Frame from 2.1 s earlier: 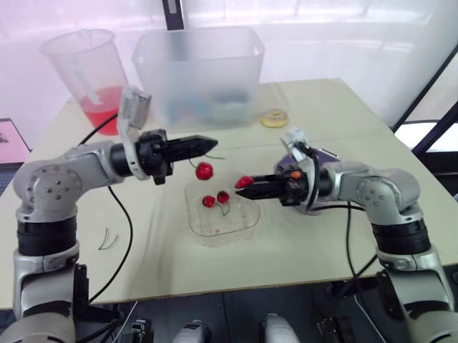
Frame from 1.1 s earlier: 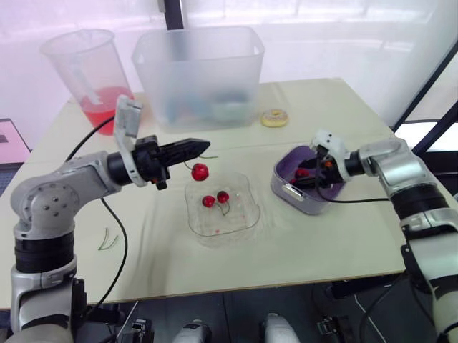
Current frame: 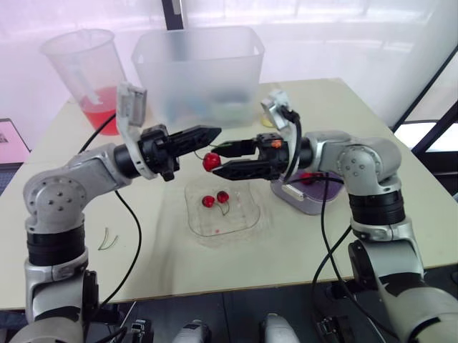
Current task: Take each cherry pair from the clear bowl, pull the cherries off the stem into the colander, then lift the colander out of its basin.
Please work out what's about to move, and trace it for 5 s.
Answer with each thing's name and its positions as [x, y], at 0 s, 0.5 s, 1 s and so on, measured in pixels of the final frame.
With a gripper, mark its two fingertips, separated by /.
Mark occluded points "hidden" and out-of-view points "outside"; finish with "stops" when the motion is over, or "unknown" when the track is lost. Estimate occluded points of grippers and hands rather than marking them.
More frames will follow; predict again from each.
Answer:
red cherry: [211, 162] [211, 164] [211, 166] [224, 166] [274, 146] [295, 156] [292, 172] stops
green cherry stem: [205, 146] [207, 147] [208, 149] [211, 151] [205, 148] [201, 151] [185, 169] [156, 195] [128, 221] [115, 233] [113, 234]
left gripper: [221, 129]/[221, 131] [222, 129]/[222, 131] [223, 132]/[223, 134] [223, 135]/[223, 137] [215, 130]/[215, 132] [210, 133]/[210, 135] [193, 151]/[193, 153] [163, 176]/[163, 178] [133, 201]/[133, 203] [86, 183]/[104, 188] [124, 190]/[140, 220]
right gripper: [210, 150]/[211, 171] [208, 157]/[204, 170] [208, 159]/[202, 172] [222, 160]/[216, 172] [273, 140]/[266, 151] [297, 144]/[289, 159] [296, 155]/[291, 178] [291, 154]/[292, 183] [286, 154]/[293, 188] [280, 161]/[290, 198] [228, 160]/[234, 194]

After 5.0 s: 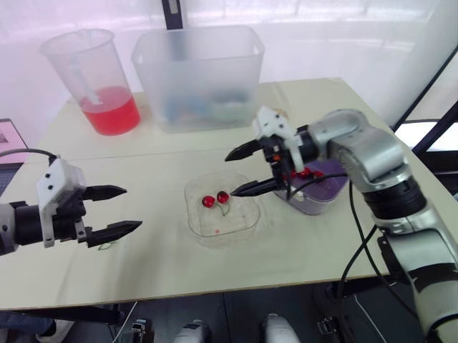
red cherry: [208, 202] [208, 202] [209, 204] [209, 206] [209, 208] [214, 210] [217, 212] hidden hidden hidden hidden
clear plastic bowl: [223, 209] [223, 209] [222, 209] [222, 209] [223, 212] [224, 219] [222, 220] [217, 218] stops
left gripper: [127, 191]/[142, 222] [131, 191]/[149, 222] [136, 188]/[153, 217] [141, 184]/[158, 213] [144, 184]/[160, 213] [145, 183]/[161, 212] [148, 184]/[164, 213] [154, 185]/[169, 214] [158, 185]/[173, 214] [158, 183]/[173, 212] [159, 182]/[174, 210]
right gripper: [224, 160]/[230, 194] [198, 182]/[205, 214] [201, 190]/[207, 214] [205, 197]/[209, 214] [206, 202]/[211, 214] [210, 207]/[218, 216] [215, 205]/[226, 216] [211, 206]/[229, 218] [202, 215]/[220, 225] [201, 212]/[214, 226] [200, 209]/[207, 227]

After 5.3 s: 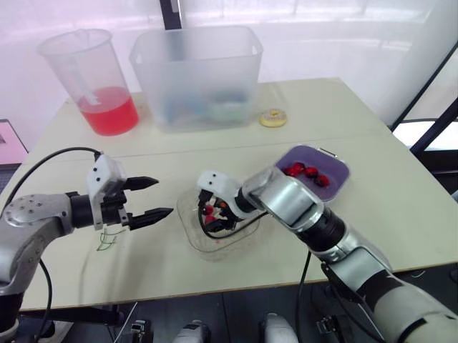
red cherry: [210, 221] [217, 217] [218, 220] [219, 221] [218, 222] [217, 219] [217, 202] [217, 175] [215, 155] [211, 164] [210, 166]
dark red cherry: [208, 209] [209, 211] [206, 215] [205, 216] [204, 217] [203, 215] [201, 200] [200, 175] [198, 159] [193, 170] [191, 173]
green cherry stem: hidden hidden hidden hidden hidden hidden hidden [204, 161] [198, 143] [192, 153] [190, 156]
left gripper: [159, 181]/[174, 209] [158, 181]/[173, 209] [159, 181]/[174, 209] [159, 182]/[174, 210] [160, 183]/[174, 211] [160, 180]/[175, 208] [160, 162]/[177, 186] [162, 143]/[178, 158] [180, 134]/[190, 137] [200, 139]/[204, 142] [204, 143]/[204, 145]
right gripper: [200, 207]/[203, 228] [209, 210]/[212, 225] [213, 211]/[217, 222] [211, 209]/[216, 228] [211, 212]/[215, 231] [213, 212]/[215, 228] [216, 195]/[215, 209] [217, 168]/[216, 181] [210, 149]/[215, 163] [206, 158]/[213, 171] [210, 153]/[218, 176]

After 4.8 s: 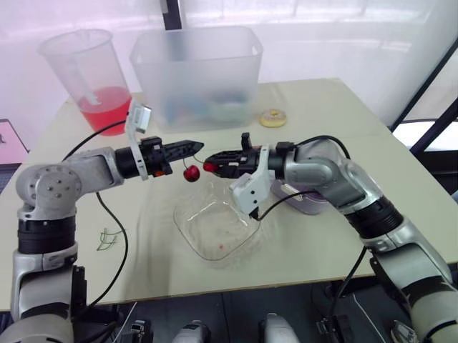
red cherry: [210, 166] [208, 166] [219, 177] [220, 191] [221, 201] [223, 203] [237, 204] [268, 187] [305, 167] hidden hidden
dark red cherry: [191, 174] [191, 172] [200, 183] [201, 198] [203, 207] [202, 206] [200, 202] [199, 199] [200, 198] [205, 193] [211, 192]
green cherry stem: [190, 156] [190, 155] [198, 166] [200, 182] [202, 191] [202, 191] [202, 188] [203, 186] [204, 184] [208, 179] [213, 176]
left gripper: [204, 143]/[204, 145] [204, 142]/[204, 144] [214, 152]/[214, 154] [216, 168]/[216, 170] [217, 178]/[217, 180] [216, 177]/[216, 179] [214, 173]/[214, 175] [213, 170]/[213, 173] [213, 169]/[213, 171] [218, 162]/[218, 165] [223, 160]/[223, 162]
right gripper: [205, 160]/[212, 173] [216, 143]/[226, 179] [246, 154]/[241, 180] [230, 176]/[226, 202] [220, 191]/[216, 214] [221, 196]/[216, 210] [235, 198]/[230, 212] [267, 181]/[262, 193] [305, 158]/[296, 174] [264, 166]/[258, 188] [221, 177]/[217, 200]

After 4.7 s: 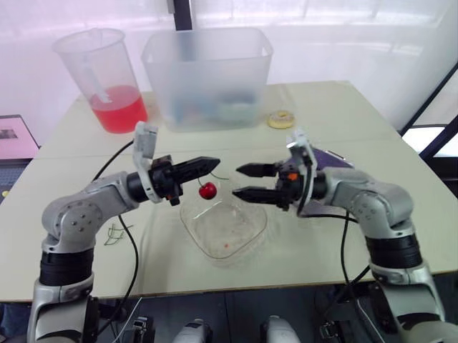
red cherry: hidden hidden hidden [309, 186] hidden [311, 190] [307, 190] [301, 189] hidden hidden [295, 186]
dark red cherry: [208, 191] [213, 192] [214, 193] [220, 200] [238, 199] [270, 174] [299, 174] [323, 197] [326, 198] [326, 197] [323, 195]
green cherry stem: [210, 176] [215, 177] [217, 177] [221, 179] [203, 179] [149, 209] [122, 227] [123, 222] [97, 241] [101, 245] [101, 246]
left gripper: [220, 159]/[220, 161] [225, 161]/[225, 163] [228, 161]/[228, 163] [229, 162]/[229, 165] [209, 161]/[209, 163] [155, 191]/[155, 193] [128, 209]/[128, 211] [129, 204]/[129, 207] [102, 225]/[102, 227] [78, 204]/[79, 206] [158, 160]/[168, 179]
right gripper: [235, 169]/[232, 191] [212, 182]/[207, 205] [211, 185]/[206, 199] [217, 193]/[211, 205] [236, 193]/[230, 204] [268, 168]/[262, 179] [292, 147]/[286, 162] [309, 135]/[303, 159] [272, 143]/[283, 177] [265, 145]/[278, 181] [290, 150]/[293, 182]

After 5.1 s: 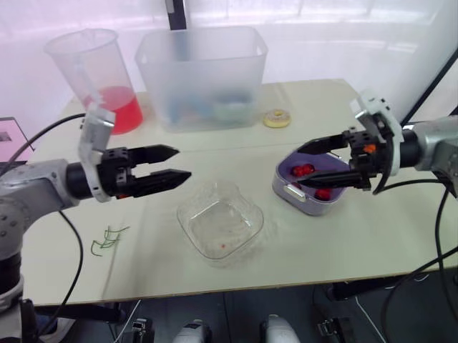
red cherry: [298, 171] [299, 171] [300, 171] hidden hidden [301, 165] [308, 149] [304, 133] [292, 120] [275, 115] [243, 139]
red cherry: [295, 186] [296, 184] [295, 181] hidden hidden hidden [308, 150] [301, 142] [289, 129] [272, 123] [237, 148]
purple colander: [313, 181] [314, 181] [315, 182] [315, 182] [318, 178] [323, 166] [332, 152] [327, 139] [312, 124] [293, 118] [254, 143]
left gripper: [180, 151]/[192, 174] [200, 158]/[209, 190] [208, 159]/[218, 196] [200, 151]/[214, 187] [200, 150]/[214, 185] [210, 148]/[221, 184] [215, 148]/[225, 184] [208, 148]/[219, 181] [194, 146]/[209, 178] [179, 148]/[197, 177] [155, 160]/[177, 187]
right gripper: [296, 151]/[296, 182] [308, 164]/[298, 195] [307, 173]/[298, 201] [294, 181]/[296, 197] [295, 184]/[296, 196] [300, 179]/[302, 190] [307, 169]/[308, 180] [303, 157]/[304, 168] [292, 145]/[293, 154] [277, 139]/[278, 148] [247, 160]/[247, 167]

